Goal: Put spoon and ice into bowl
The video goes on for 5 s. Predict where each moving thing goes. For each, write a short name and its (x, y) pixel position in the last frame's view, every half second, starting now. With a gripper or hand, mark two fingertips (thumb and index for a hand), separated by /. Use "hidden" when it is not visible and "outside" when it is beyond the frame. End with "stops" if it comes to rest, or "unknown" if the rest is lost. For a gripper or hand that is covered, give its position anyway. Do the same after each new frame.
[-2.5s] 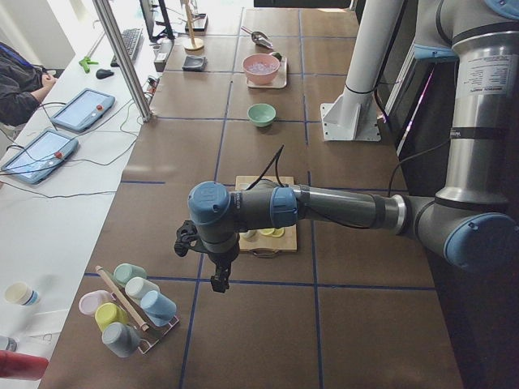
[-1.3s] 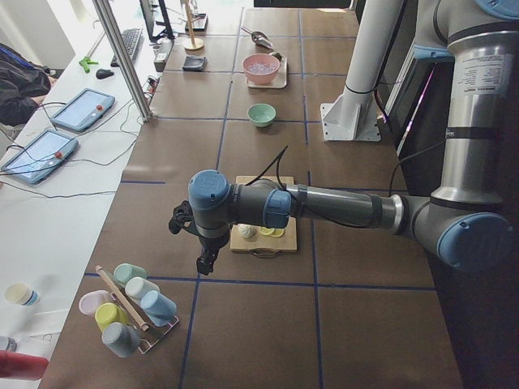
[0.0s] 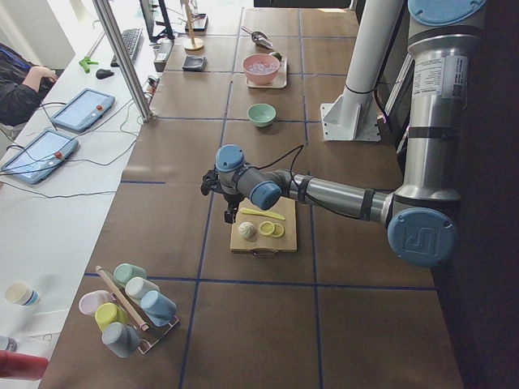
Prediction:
white spoon: hidden hidden hidden (259, 189) (259, 189) (259, 186) (259, 180) (260, 154) (262, 129) (264, 117) (265, 117)
person's hand: (50, 78)/(57, 79) (42, 66)/(44, 66) (33, 54)/(31, 52) (28, 48)/(24, 45) outside outside outside outside outside outside outside
robot's left gripper: (234, 221)/(242, 201) (246, 206)/(254, 189) (253, 200)/(260, 183) (255, 198)/(262, 182) (256, 197)/(262, 182) (258, 190)/(259, 187) (258, 184)/(259, 181) (254, 165)/(255, 162) (258, 130)/(259, 128) (266, 113)/(267, 111) (267, 114)/(270, 105)

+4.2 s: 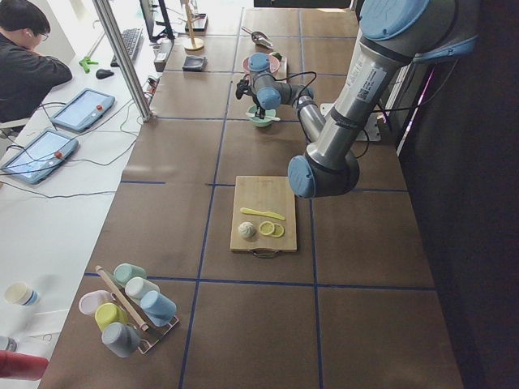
robot's left gripper: (263, 119)/(263, 117) (268, 112)/(269, 109) (266, 116)/(270, 103) (253, 135)/(258, 119) (224, 167)/(235, 150) (204, 234)/(216, 210) (228, 281)/(237, 252) stops
robot's right gripper: (274, 2)/outside (274, 3)/outside (274, 2)/outside (272, 1)/outside (270, 2)/outside (268, 2)/outside (264, 3)/outside (258, 12)/(255, 6) (255, 27)/(250, 19) (264, 52)/(260, 44) (266, 66)/(262, 57)

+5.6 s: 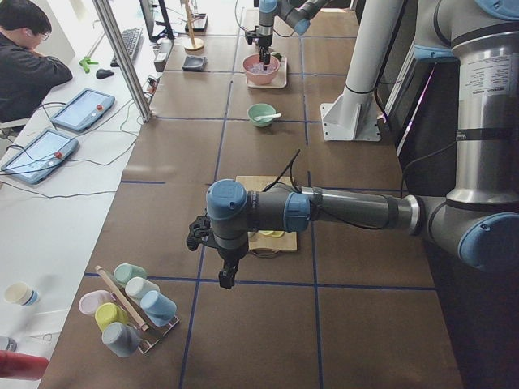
clear ice cube: (262, 70) (262, 70) (262, 70) (262, 69) (260, 67) (259, 65) (255, 69) (256, 87) (257, 98) (259, 109) (259, 116)
robot's left gripper: (231, 284)/(241, 255) (232, 284)/(242, 255) (234, 285)/(244, 256) (235, 286)/(244, 257) (235, 286)/(244, 257) (235, 285)/(244, 256) (239, 280)/(248, 251) stops
robot's right gripper: (265, 69)/(262, 61) (262, 71)/(259, 64) (262, 71)/(259, 64) (262, 71)/(259, 64) (261, 69)/(260, 66) (259, 66)/(258, 64) (255, 69)/(255, 67) (256, 86)/(257, 83) (258, 107)/(259, 104) (260, 113)/(261, 110) (260, 114)/(262, 111)

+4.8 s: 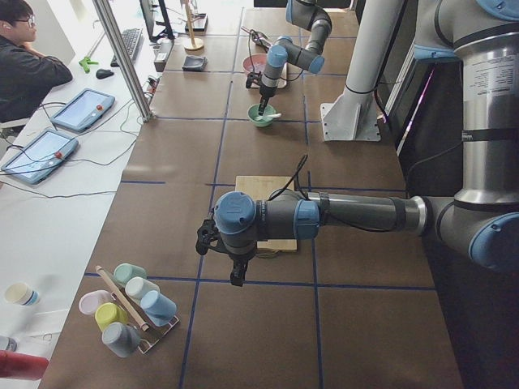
person's hand: (24, 45)/(21, 42) (24, 45)/(21, 42) (24, 45)/(21, 42) (24, 45)/(21, 42) (24, 45)/(21, 42) (24, 45)/(21, 42) (24, 45)/(21, 42) (25, 40)/(26, 33) (26, 35)/(29, 26) (28, 32)/(30, 24) (31, 29)/(30, 23)
robot's left gripper: (241, 278)/(249, 249) (242, 277)/(249, 247) (244, 277)/(249, 247) (243, 282)/(247, 252) (242, 293)/(246, 263) (246, 291)/(249, 261) (246, 291)/(248, 260) (247, 291)/(249, 260) stops
robot's right gripper: (260, 114)/(262, 111) (259, 115)/(261, 107) (244, 102)/(247, 90) (229, 77)/(230, 67) (223, 46)/(223, 37) (236, 22)/(233, 14) (260, 7)/outside (270, 5)/outside stops

